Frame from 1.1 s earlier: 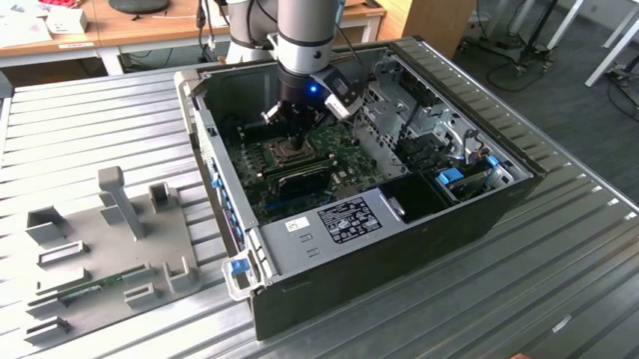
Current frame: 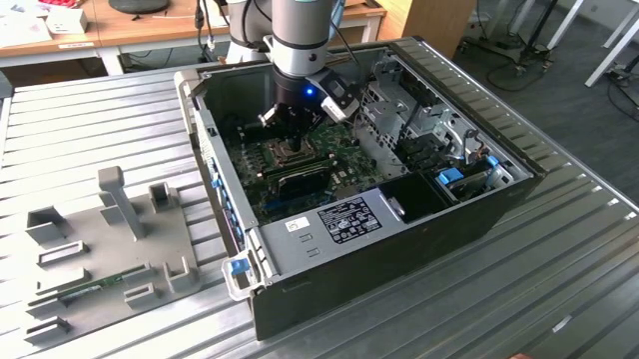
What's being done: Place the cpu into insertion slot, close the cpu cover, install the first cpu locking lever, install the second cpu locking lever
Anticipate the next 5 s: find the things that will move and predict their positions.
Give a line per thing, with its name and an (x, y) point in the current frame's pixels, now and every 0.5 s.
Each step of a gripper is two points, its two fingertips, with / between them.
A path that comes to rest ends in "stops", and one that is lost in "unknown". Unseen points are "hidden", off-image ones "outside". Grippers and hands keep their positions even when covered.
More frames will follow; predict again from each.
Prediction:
gripper: (296, 147)/(296, 147) (296, 147)/(296, 147) (295, 147)/(295, 147) (293, 150)/(293, 150) (290, 153)/(290, 153) (289, 153)/(289, 153) (288, 155)/(288, 155) stops

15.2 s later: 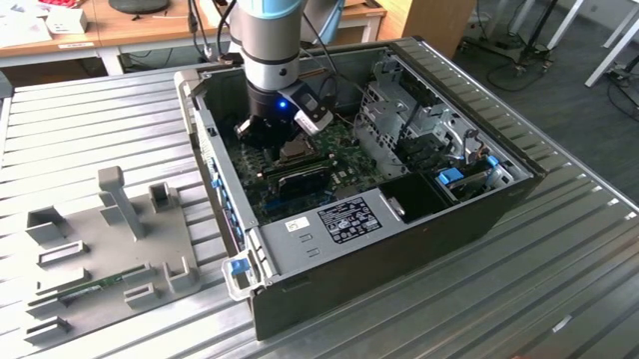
gripper: (276, 156)/(276, 156) (277, 155)/(277, 155) (282, 154)/(282, 154) (288, 152)/(288, 152) (294, 151)/(294, 151) (298, 149)/(298, 149) (299, 149)/(299, 149) (298, 147)/(298, 147) (296, 145)/(296, 145) stops

